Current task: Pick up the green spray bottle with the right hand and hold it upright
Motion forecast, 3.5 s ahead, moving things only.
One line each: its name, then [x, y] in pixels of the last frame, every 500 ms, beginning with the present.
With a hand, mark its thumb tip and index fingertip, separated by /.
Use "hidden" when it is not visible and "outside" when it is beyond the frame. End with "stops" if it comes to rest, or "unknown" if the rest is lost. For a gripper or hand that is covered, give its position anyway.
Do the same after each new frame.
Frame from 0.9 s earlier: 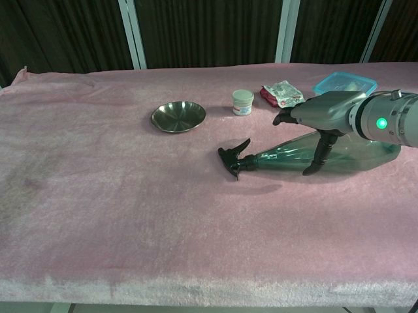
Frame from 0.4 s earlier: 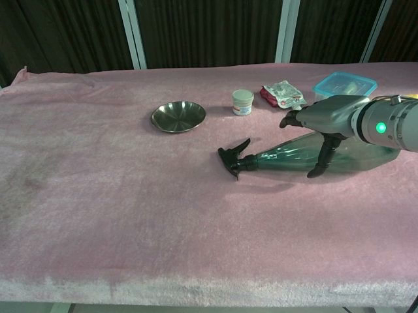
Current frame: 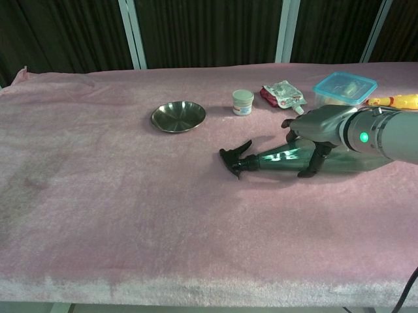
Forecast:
green spray bottle: [321, 155] [317, 128] [357, 68] [377, 86] [388, 106] [400, 121] [404, 125] [404, 125]
right robot hand: [299, 175]/[283, 127] [287, 143]/[288, 123] [321, 63]/[332, 39] [349, 78]/[354, 62] [364, 95]/[365, 83] [379, 102]/[375, 88] [396, 108]/[394, 78] outside

